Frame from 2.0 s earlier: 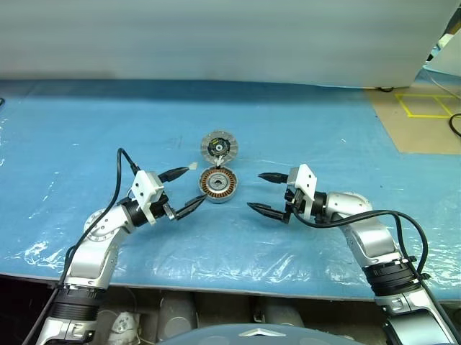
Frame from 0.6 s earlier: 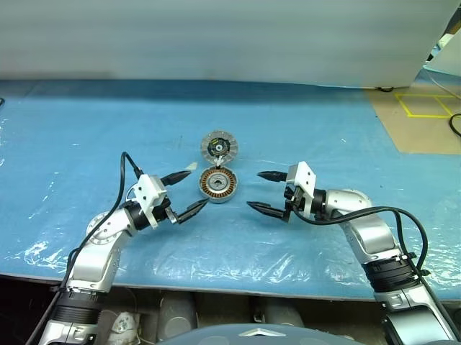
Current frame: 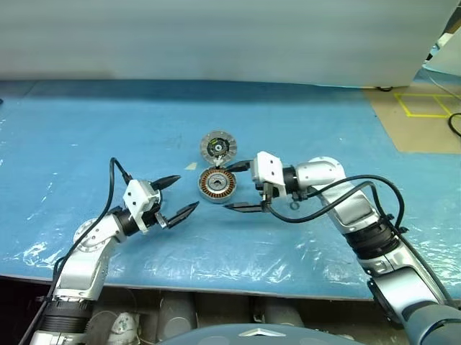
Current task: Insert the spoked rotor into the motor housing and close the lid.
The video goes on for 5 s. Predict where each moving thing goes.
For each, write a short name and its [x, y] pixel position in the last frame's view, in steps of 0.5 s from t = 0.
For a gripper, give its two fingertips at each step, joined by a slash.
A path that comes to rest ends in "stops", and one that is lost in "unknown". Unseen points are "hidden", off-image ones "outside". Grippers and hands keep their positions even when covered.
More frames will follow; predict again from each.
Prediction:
motor housing with copper coils: [218, 184] [216, 183] [214, 182] [218, 188] [222, 195] [225, 201] stops
round gray motor lid: [219, 147] [214, 147] [208, 146] [213, 150] [220, 157] [225, 161] stops
small metal bearing ring: [295, 206] [295, 206] [295, 206] hidden hidden hidden [295, 206] [295, 206] [297, 205] [284, 200] [251, 191]
left gripper: [181, 176]/[200, 201] [176, 179]/[197, 203] [172, 181]/[194, 206] [179, 181]/[199, 206] [187, 181]/[206, 208] [200, 182]/[217, 211] [202, 182]/[217, 211] [202, 184]/[217, 213] [202, 184]/[217, 213] [200, 184]/[214, 213] [193, 186]/[209, 213]
right gripper: [225, 169]/[223, 206] [223, 172]/[222, 203] [220, 175]/[222, 200] [233, 178]/[234, 200] [249, 182]/[248, 200] [277, 188]/[271, 201] [293, 195]/[286, 206] [296, 199]/[290, 210] [298, 199]/[292, 210] [285, 195]/[281, 204] [251, 186]/[250, 196]

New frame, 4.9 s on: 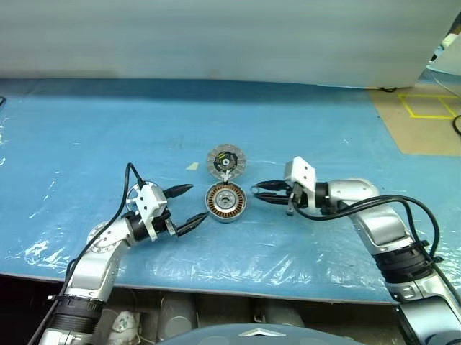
small metal bearing ring: [255, 190] [233, 196] [225, 199] stops
right gripper: [256, 185]/[254, 195] [234, 191]/[233, 202] [225, 194]/[225, 205] [225, 191]/[224, 202] [225, 191]/[224, 202] [225, 190]/[224, 203] [222, 188]/[220, 197] [219, 190]/[218, 195] [217, 191]/[217, 194] [222, 192]/[222, 194] [228, 191]/[228, 194]

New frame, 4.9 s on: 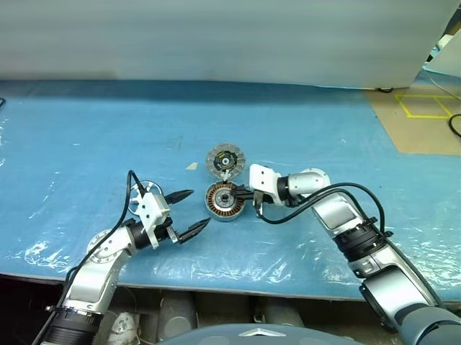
left gripper: [194, 190]/[211, 218] [194, 191]/[212, 218] [195, 191]/[212, 218] [195, 191]/[212, 218] [191, 189]/[209, 215] [163, 177]/[181, 198] [138, 184]/[148, 199] [128, 194]/[133, 212] [138, 190]/[141, 208] [141, 189]/[144, 207] [142, 191]/[145, 208]
right gripper: [230, 190]/[230, 193] [220, 195]/[220, 198] [218, 194]/[218, 197] [218, 193]/[218, 196] [219, 195]/[219, 197] [218, 194]/[218, 197] [213, 196]/[213, 199] [207, 196]/[207, 199] stops

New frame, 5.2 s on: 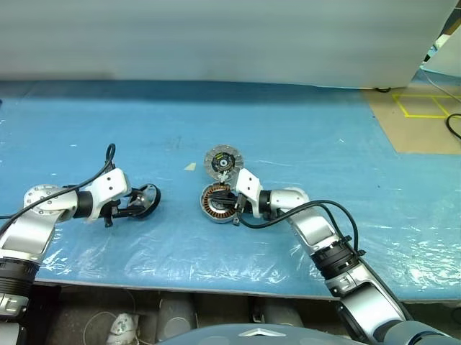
silver spoked rotor: [144, 201] [158, 197] [179, 178] [210, 186] [219, 193] [221, 194] [224, 198] [228, 201] [227, 201] stops
left gripper: [143, 192]/[146, 208] [156, 189]/[156, 202] [178, 168]/[174, 181] [209, 176]/[203, 189] [219, 184]/[213, 197] [216, 184]/[212, 196] [211, 187]/[209, 194] [206, 189]/[206, 193] [207, 185]/[207, 188] [207, 191]/[207, 194] [210, 192]/[210, 195]
right gripper: [208, 196]/[208, 198] [212, 194]/[212, 197] [232, 186]/[232, 188] [245, 183]/[245, 185] [249, 182]/[249, 184] [249, 181]/[249, 184] [249, 180]/[249, 182] [250, 178]/[250, 181] [225, 188]/[225, 190] [219, 189]/[219, 192] [217, 188]/[217, 190]

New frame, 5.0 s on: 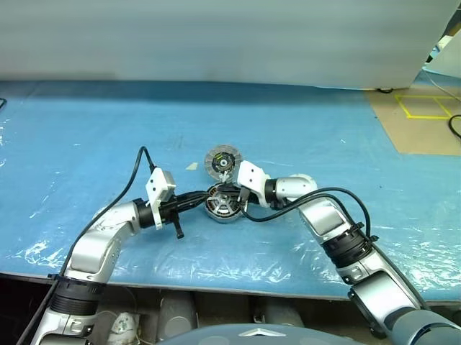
round gray motor lid: [223, 162] [221, 166] [221, 166] [224, 166] [225, 166] [229, 165] [236, 170] [235, 196] [235, 202] stops
left gripper: [210, 192]/[210, 195] [209, 190]/[210, 193] [193, 174]/[193, 177] [194, 165]/[194, 168] [198, 151]/[199, 154] [217, 139]/[218, 142] [246, 154]/[246, 157] [248, 183]/[247, 187] [244, 196]/[243, 199] [238, 200]/[237, 203] [233, 187]/[233, 190]
right gripper: [217, 188]/[217, 190] [215, 191]/[215, 194] [213, 187]/[213, 190] [218, 190]/[218, 193] [226, 187]/[226, 190] [231, 185]/[231, 188] [244, 189]/[244, 192] [269, 176]/[269, 179] [262, 179]/[262, 182] [256, 178]/[256, 181] [239, 179]/[236, 186]

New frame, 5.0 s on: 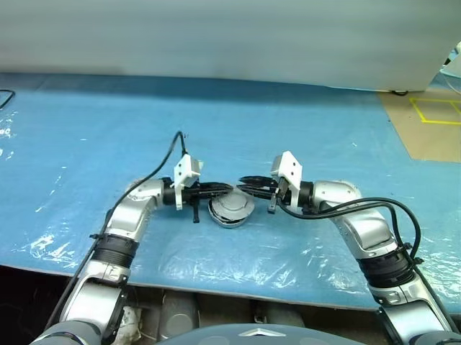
motor housing with copper coils: [230, 206] [227, 206] [227, 206] [223, 205] [221, 203] [222, 202] [222, 202] [224, 202] [226, 204] [229, 207] [222, 201]
round gray motor lid: [233, 203] [230, 203] [229, 203] [223, 201] [220, 200] [221, 199] [222, 199] [224, 199] [226, 200] [229, 203] [222, 197]
left gripper: [233, 187]/[233, 190] [210, 199]/[210, 202] [189, 202]/[189, 205] [185, 203]/[186, 205] [184, 203]/[185, 206] [197, 196]/[198, 199] [204, 196]/[204, 199] [207, 195]/[208, 198] [208, 194]/[209, 197] [206, 193]/[207, 196] [192, 185]/[193, 188]
right gripper: [239, 179]/[236, 186] [229, 182]/[220, 212] [224, 186]/[218, 211] [217, 185]/[210, 209] [215, 184]/[206, 206] [215, 184]/[207, 207] [215, 184]/[207, 208] [221, 178]/[209, 205] [224, 178]/[213, 207] [226, 181]/[217, 211] [220, 175]/[209, 206]

